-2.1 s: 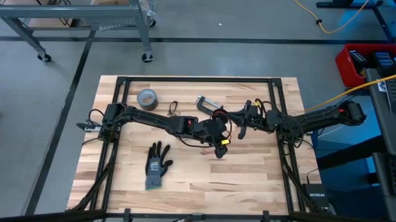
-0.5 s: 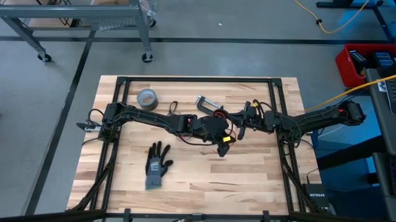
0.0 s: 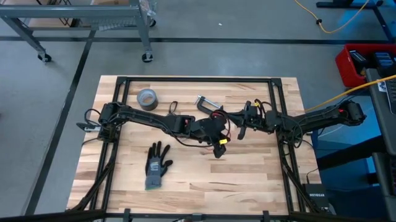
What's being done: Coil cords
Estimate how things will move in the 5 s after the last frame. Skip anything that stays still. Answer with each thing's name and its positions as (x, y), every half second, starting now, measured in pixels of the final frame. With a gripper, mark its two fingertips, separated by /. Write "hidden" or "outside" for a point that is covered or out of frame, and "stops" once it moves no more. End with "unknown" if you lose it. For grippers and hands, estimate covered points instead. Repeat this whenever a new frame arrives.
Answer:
black spool of red wire: (218, 118) (219, 117) (222, 113) (226, 102) (224, 103) (221, 107) (219, 112) (219, 117) (219, 120) (220, 121) (223, 119)
robot's left gripper: (230, 139)/(230, 139) (223, 140)/(223, 140) (223, 142)/(223, 142) (230, 144)/(230, 144) (232, 146)/(232, 146) (232, 141)/(232, 141) (232, 133)/(232, 133) (231, 125)/(231, 125) (218, 121)/(218, 121) (210, 120)/(210, 120) (204, 119)/(204, 119)
robot's right gripper: (225, 115)/(226, 114) (226, 114)/(226, 114) (227, 111)/(227, 111) (233, 100)/(233, 100) (231, 98)/(231, 98) (228, 104)/(228, 104) (225, 110)/(225, 110) (224, 114)/(224, 114) (223, 116)/(223, 116) (225, 118)/(225, 118) (229, 115)/(229, 115)

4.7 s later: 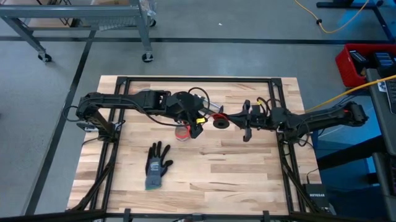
black spool of red wire: (221, 121) (225, 118) (227, 114) (228, 110) (228, 109) (230, 107) (234, 106) (241, 108) (240, 111) (236, 111) (229, 113)
robot's left gripper: (207, 119)/(207, 119) (204, 121)/(204, 121) (207, 125)/(207, 125) (211, 123)/(211, 123) (219, 126)/(219, 126) (218, 127)/(220, 129) (202, 124)/(202, 125) (174, 117)/(175, 117) (156, 118)/(156, 118) (176, 132)/(176, 132) (189, 130)/(189, 130)
robot's right gripper: (226, 117)/(226, 117) (230, 113)/(230, 113) (233, 109)/(233, 109) (234, 107)/(234, 106) (235, 102)/(235, 102) (236, 101)/(236, 101) (240, 100)/(240, 100) (248, 102)/(248, 102) (247, 104)/(247, 104) (244, 105)/(244, 104) (235, 107)/(235, 107)

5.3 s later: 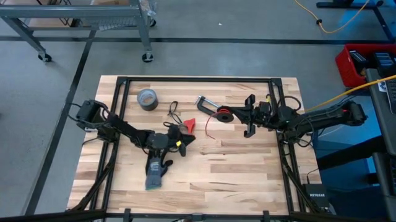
black spool of red wire: (225, 115) (225, 115) (225, 115) (225, 115) (225, 112) (224, 110) (221, 109) (221, 104) (220, 108) (218, 112) (217, 118)
robot's left gripper: (195, 137)/(196, 138) (207, 137)/(209, 141) (208, 135)/(209, 137) (209, 135)/(209, 136) (211, 143)/(211, 143) (221, 146)/(221, 146) (225, 152)/(225, 152) (225, 156)/(225, 156) (230, 157)/(230, 157) (233, 151)/(233, 151) (233, 147)/(233, 147)
robot's right gripper: (230, 108)/(230, 108) (231, 108)/(231, 108) (231, 108)/(231, 108) (231, 108)/(231, 108) (231, 105)/(231, 105) (230, 104)/(230, 104) (227, 103)/(227, 103) (228, 99)/(228, 99) (226, 102)/(226, 102) (223, 107)/(223, 107) (221, 113)/(221, 113)

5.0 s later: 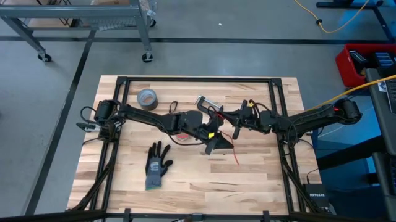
robot's left gripper: (233, 147)/(233, 147) (232, 143)/(232, 143) (232, 139)/(232, 139) (234, 137)/(234, 137) (234, 138)/(234, 138) (237, 144)/(237, 144) (242, 143)/(242, 143) (237, 155)/(237, 155) (237, 154)/(237, 154) (243, 152)/(243, 152) (243, 153)/(243, 153)

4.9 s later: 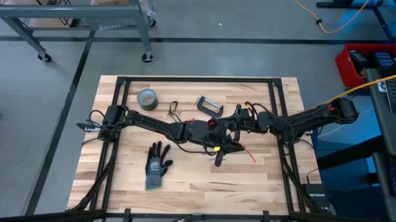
black spool of red wire: (214, 125) (214, 125) (215, 119) (218, 111) (220, 105) (220, 104) (221, 103) (220, 105) (218, 107) (217, 110) (216, 116)
robot's left gripper: (244, 149)/(244, 149) (241, 159)/(241, 159) (234, 152)/(234, 152) (227, 140)/(227, 140) (229, 139)/(229, 139) (233, 143)/(233, 143) (236, 153)/(236, 153) (232, 155)/(232, 155) (226, 152)/(226, 152) (225, 145)/(225, 145) (226, 135)/(226, 135)
robot's right gripper: (217, 120)/(217, 119) (218, 117)/(218, 117) (218, 116)/(218, 115) (223, 105)/(223, 105) (230, 97)/(230, 96) (229, 92)/(230, 92) (225, 95)/(225, 95) (224, 97)/(224, 97) (222, 99)/(223, 99) (220, 103)/(220, 103) (216, 111)/(216, 110)

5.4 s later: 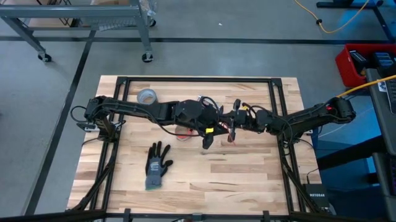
black spool of red wire: (216, 121) (215, 123) (214, 123) (218, 120) (231, 113) (242, 109) (244, 110) stops
robot's left gripper: (228, 130)/(228, 130) (213, 122)/(213, 122) (204, 119)/(204, 119) (187, 122)/(188, 124) (194, 127)/(196, 132) (214, 125)/(216, 131) (225, 124)/(227, 130) (224, 125)/(226, 129) (230, 125)/(231, 127) stops
robot's right gripper: (214, 116)/(214, 116) (214, 117)/(214, 116) (214, 118)/(214, 118) (218, 113)/(218, 113) (234, 106)/(234, 106) (247, 101)/(247, 101) stops

